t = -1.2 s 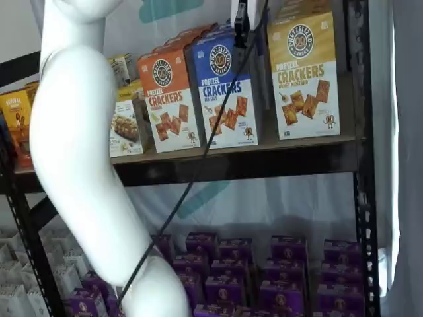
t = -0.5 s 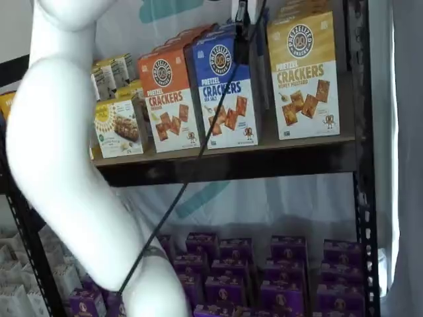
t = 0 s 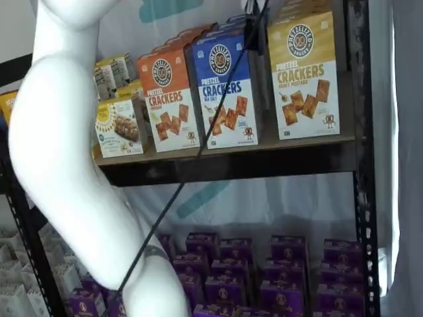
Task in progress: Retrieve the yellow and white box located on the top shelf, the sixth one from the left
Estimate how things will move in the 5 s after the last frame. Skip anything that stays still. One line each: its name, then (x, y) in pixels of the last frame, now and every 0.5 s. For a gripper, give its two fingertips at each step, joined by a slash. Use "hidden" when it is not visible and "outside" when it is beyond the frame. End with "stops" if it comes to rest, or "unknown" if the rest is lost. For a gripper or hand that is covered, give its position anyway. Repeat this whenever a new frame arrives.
gripper: (253, 46)/(261, 15) (270, 42)/(275, 10) (281, 38)/(284, 6) (286, 42)/(288, 14) (288, 44)/(290, 23) (288, 48)/(289, 31) (286, 49)/(288, 34) (286, 48)/(287, 35) (286, 47)/(288, 36) (286, 47)/(288, 36) (278, 49)/(280, 37)

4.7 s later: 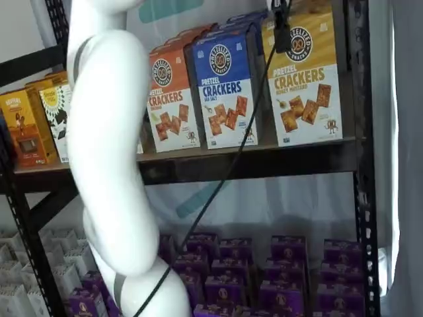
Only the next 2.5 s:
yellow and white pretzel cracker box: (303, 80) (295, 83) (284, 88) (268, 101) (254, 116) (246, 127)
gripper: (284, 47)/(285, 36) (274, 49)/(276, 38) (261, 54)/(264, 43) (245, 65)/(250, 54) (233, 80)/(239, 70) (225, 92)/(232, 83)

